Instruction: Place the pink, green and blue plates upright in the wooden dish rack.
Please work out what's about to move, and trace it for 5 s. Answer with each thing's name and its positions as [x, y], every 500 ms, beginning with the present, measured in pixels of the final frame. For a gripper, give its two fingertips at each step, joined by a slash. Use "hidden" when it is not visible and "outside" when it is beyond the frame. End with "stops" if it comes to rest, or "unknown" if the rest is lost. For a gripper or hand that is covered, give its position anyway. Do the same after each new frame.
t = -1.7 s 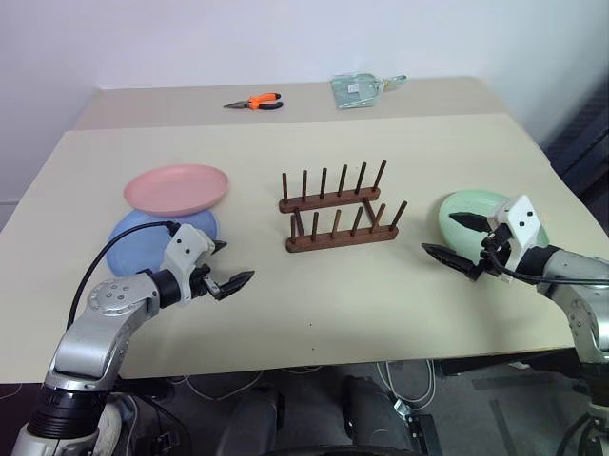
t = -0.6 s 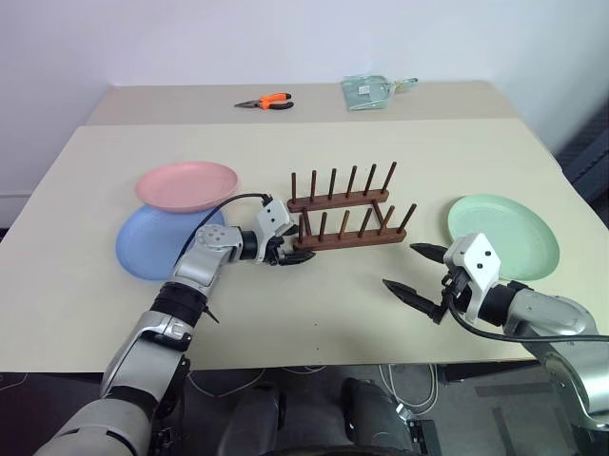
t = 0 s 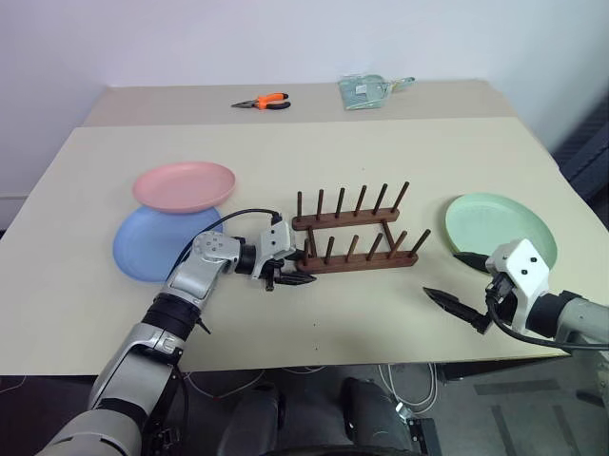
wooden dish rack: [358, 235] [361, 225] [364, 215] stops
pink plate: [186, 186] [186, 186] [186, 186] [182, 186] [185, 184] [188, 178] [246, 139] [353, 90] [382, 103] [412, 116] [426, 133]
left gripper: [317, 279]/[308, 253] [316, 268]/[308, 249] [315, 256]/[308, 246] [271, 211]/[253, 208] [191, 174]/[165, 175] [155, 196]/[143, 190] [210, 160]/[206, 155] [296, 114]/[291, 108] [292, 155]/[279, 145] [287, 196]/[267, 182] [298, 244]/[279, 222]
right gripper: [422, 288]/[453, 255] [410, 267]/[434, 245] [398, 246]/[415, 235] [386, 256]/[407, 235] [383, 267]/[408, 234] [386, 264]/[411, 229] [386, 231]/[412, 184] [368, 195]/[386, 142] [392, 177]/[406, 146] [415, 159]/[425, 149] [428, 158]/[436, 156]

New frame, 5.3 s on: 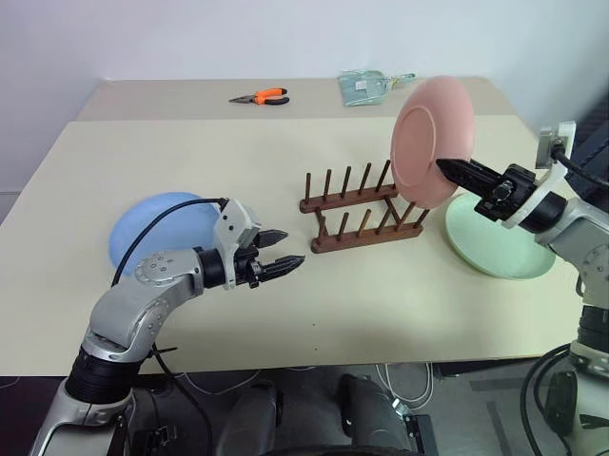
pink plate: [432, 142] [429, 175] [417, 171] [417, 171] [417, 171] [418, 171] [420, 172] [419, 171] [425, 174] [420, 172] [417, 171]
green plate: [501, 236] [504, 237] [493, 231] [513, 221] [488, 28] [448, 81] [408, 134] [374, 177] [381, 179] [374, 177] [372, 177]
blue plate: [165, 237] [168, 235] [161, 240] [161, 240] [161, 240] [161, 240] [161, 240] [161, 240] [167, 236] [246, 101] [280, 102]
left gripper: [305, 257]/[288, 234] [311, 266]/[294, 242] [316, 272]/[300, 247] [316, 273]/[300, 247] [313, 271]/[297, 245] [290, 246]/[267, 225] [266, 221]/[236, 205] [177, 190]/[143, 193] [137, 249]/[131, 237] [187, 95]/[182, 89] [207, 68]/[187, 74]
right gripper: [436, 161]/[443, 159] [514, 123]/[542, 117] [452, 268]/[482, 239] [477, 239]/[481, 234] [491, 24]/[502, 23] [459, 46]/[485, 29] [428, 69]/[467, 36] [368, 125]/[407, 65] [332, 168]/[363, 107] [290, 205]/[304, 138] [286, 181]/[289, 156]

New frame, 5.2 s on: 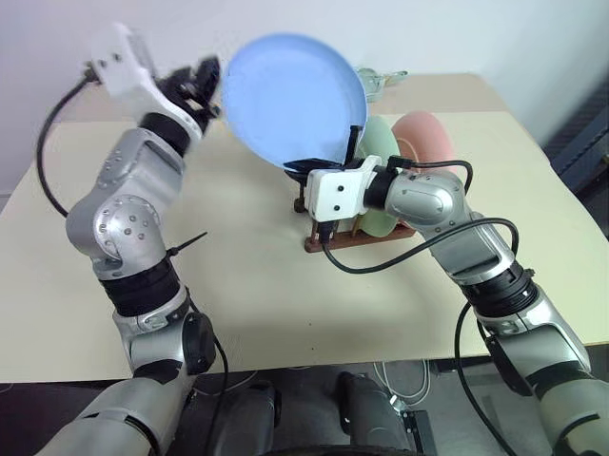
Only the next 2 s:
blue plate: [294, 103] [314, 65] [320, 127] [324, 175] [328, 184]
left gripper: [215, 57]/[188, 68] [229, 183]/[202, 176] [267, 259]/[248, 240] [275, 270]/[257, 249] [259, 266]/[240, 247]
right gripper: [285, 171]/[284, 163] [312, 61]/[319, 59] [319, 98]/[327, 96] [318, 115]/[340, 113] [450, 183]/[476, 167]

